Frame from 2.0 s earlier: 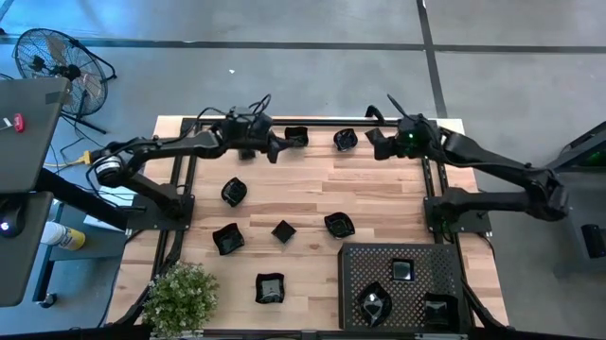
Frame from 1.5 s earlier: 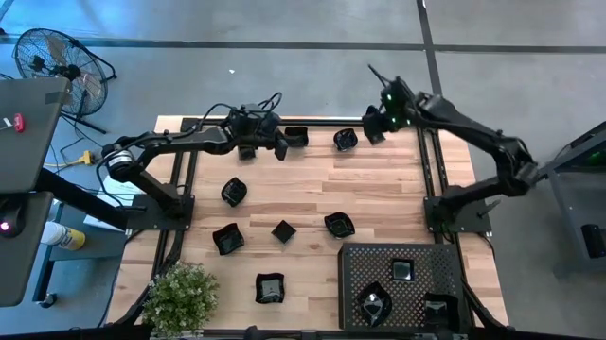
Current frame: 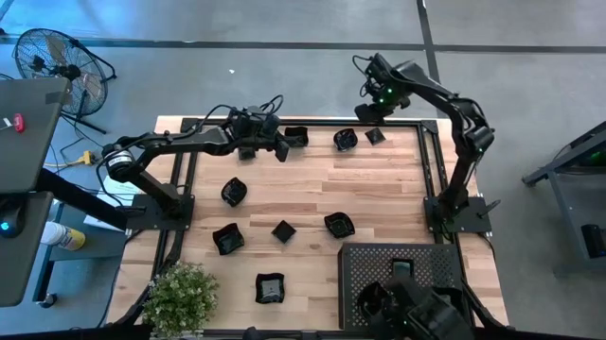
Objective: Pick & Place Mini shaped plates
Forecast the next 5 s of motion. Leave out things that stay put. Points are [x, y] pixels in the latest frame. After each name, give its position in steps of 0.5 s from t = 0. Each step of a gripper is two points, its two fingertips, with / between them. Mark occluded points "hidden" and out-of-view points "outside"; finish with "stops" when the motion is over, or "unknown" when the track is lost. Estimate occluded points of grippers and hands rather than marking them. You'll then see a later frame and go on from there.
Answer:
robot's left gripper: [296, 141]/[296, 141] [298, 143]/[298, 143] [313, 133]/[313, 133] [320, 131]/[324, 133] [305, 128]/[309, 130] [287, 132]/[288, 132] [273, 130]/[273, 130] stops
robot's right gripper: [374, 119]/[374, 119] [362, 121]/[362, 121] [380, 141]/[380, 141] [377, 138]/[377, 138] [370, 138]/[370, 138] [355, 141]/[357, 141] [369, 152]/[372, 152] [367, 148]/[368, 149] [357, 141]/[364, 144] [353, 143]/[357, 144] [357, 140]/[357, 140]

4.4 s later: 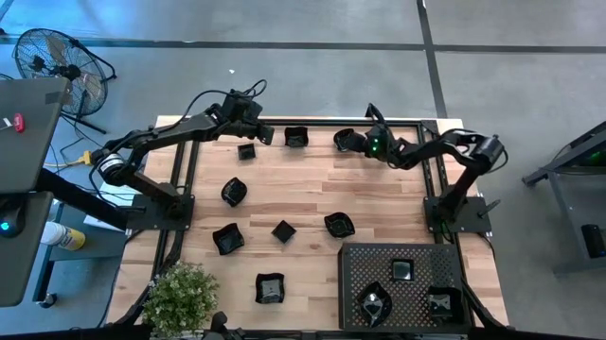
black leaf-shaped dish: [346, 140] [348, 140] [364, 133] [375, 132] [369, 138] [361, 143] [357, 144] stops
robot's right gripper: [353, 142]/[357, 144] [356, 141]/[356, 141] [374, 129]/[374, 129] [390, 126]/[391, 126] [382, 133]/[382, 133] [372, 143]/[372, 143] [367, 143]/[368, 143] [371, 137]/[375, 139] [376, 136]/[376, 136] [377, 134]/[377, 134] [371, 138]/[371, 138]

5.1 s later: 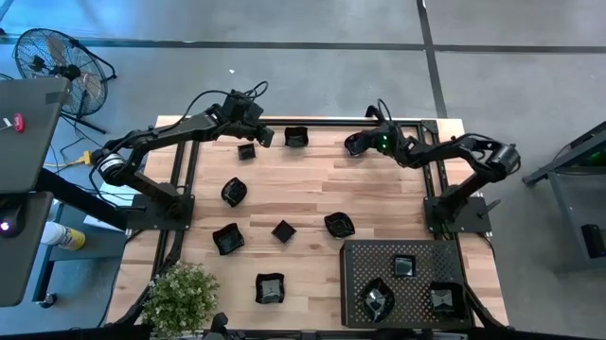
robot's left gripper: [273, 132]/[274, 132] [272, 134]/[272, 134] [272, 134]/[272, 134] [272, 135]/[272, 135] [273, 137]/[273, 137] [280, 148]/[280, 148] stops
robot's right gripper: [371, 135]/[371, 135] [372, 130]/[372, 130] [373, 132]/[373, 132] [375, 144]/[375, 144] [376, 155]/[377, 155] [373, 158]/[386, 153] [371, 154]/[386, 149] [372, 154]/[386, 149] [372, 158]/[386, 153] [372, 160]/[385, 156] [370, 163]/[382, 159]

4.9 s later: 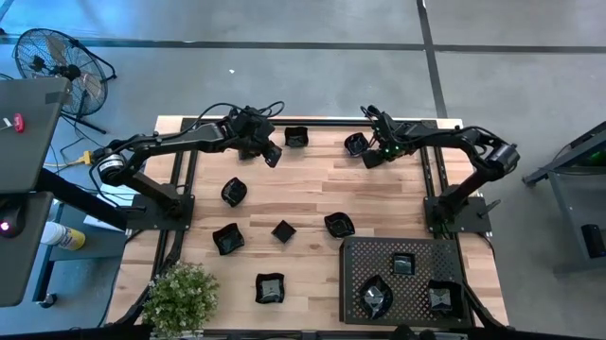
small black square plate: hidden hidden hidden hidden hidden hidden [345, 165] [339, 168] [339, 170] [337, 171] [333, 172]
robot's left gripper: [281, 150]/[281, 150] [287, 149]/[287, 149] [290, 147]/[290, 148] [289, 147]/[290, 148] [289, 147]/[290, 147] [290, 148]/[290, 148] [308, 153]/[308, 154] [318, 156]/[319, 158] [322, 153]/[323, 163] [324, 157]/[324, 164] [325, 158]/[325, 165]
robot's right gripper: [370, 162]/[382, 158] [370, 161]/[381, 158] [370, 166]/[385, 161] [365, 163]/[380, 158] [366, 164]/[377, 160] [362, 163]/[372, 160] [342, 165]/[345, 162] [337, 167]/[334, 164] [338, 167]/[334, 165] [337, 170]/[333, 167] [333, 170]/[329, 168]

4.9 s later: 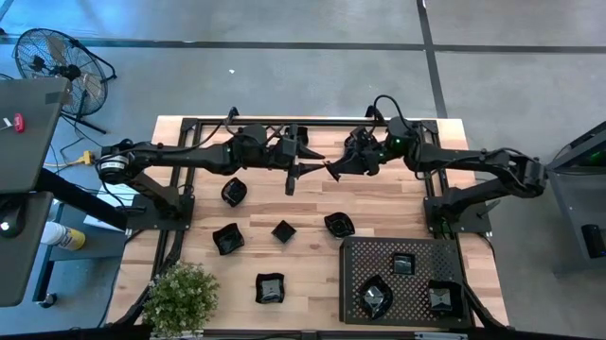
small black square plate: [333, 172] [334, 172] [334, 172] [333, 171] [333, 171] [333, 171] [332, 170] [330, 169] [323, 158] [313, 142] [312, 131]
robot's left gripper: [325, 158]/[325, 165] [325, 160]/[325, 163] [325, 159]/[325, 163] [325, 159]/[325, 162] [325, 158]/[325, 164] [325, 159]/[325, 161] [325, 158]/[325, 166] [325, 159]/[325, 160] [315, 153]/[315, 153] [304, 137]/[304, 137] [303, 130]/[303, 130]
robot's right gripper: [333, 170]/[329, 168] [334, 170]/[329, 168] [334, 169]/[329, 167] [334, 168]/[329, 167] [334, 168]/[329, 167] [333, 168]/[329, 167] [332, 168]/[327, 167] [332, 168]/[327, 166] [338, 151]/[332, 147] [343, 133]/[345, 130] [325, 141]/[331, 137]

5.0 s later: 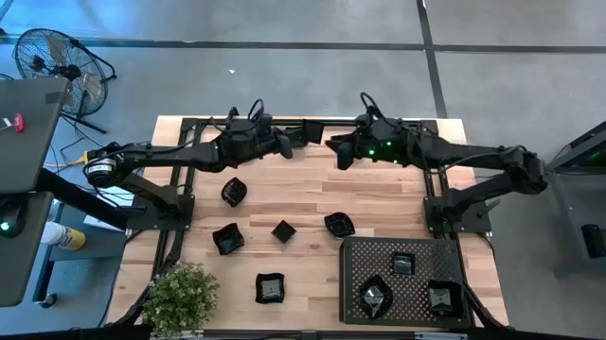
small black square plate: [312, 131] [315, 130] [317, 129] [353, 150] [373, 218] [399, 258] [406, 257] [405, 260] [405, 262] stops
robot's left gripper: [303, 130]/[303, 130] [303, 131]/[303, 131] [300, 131]/[302, 132] [285, 131]/[285, 131] [290, 136]/[290, 136] [288, 132]/[288, 132] [288, 132]/[288, 132] [288, 132]/[288, 132] [288, 132]/[288, 132] [287, 134]/[287, 134] [289, 156]/[289, 156]
robot's right gripper: [325, 141]/[331, 137] [320, 135]/[324, 133] [327, 128]/[327, 128] [363, 146]/[363, 146] [380, 221]/[380, 221] [414, 253]/[414, 253] [419, 251]/[419, 251] [421, 251]/[421, 251] [405, 256]/[405, 256] [407, 257]/[406, 254] [382, 233]/[382, 233]

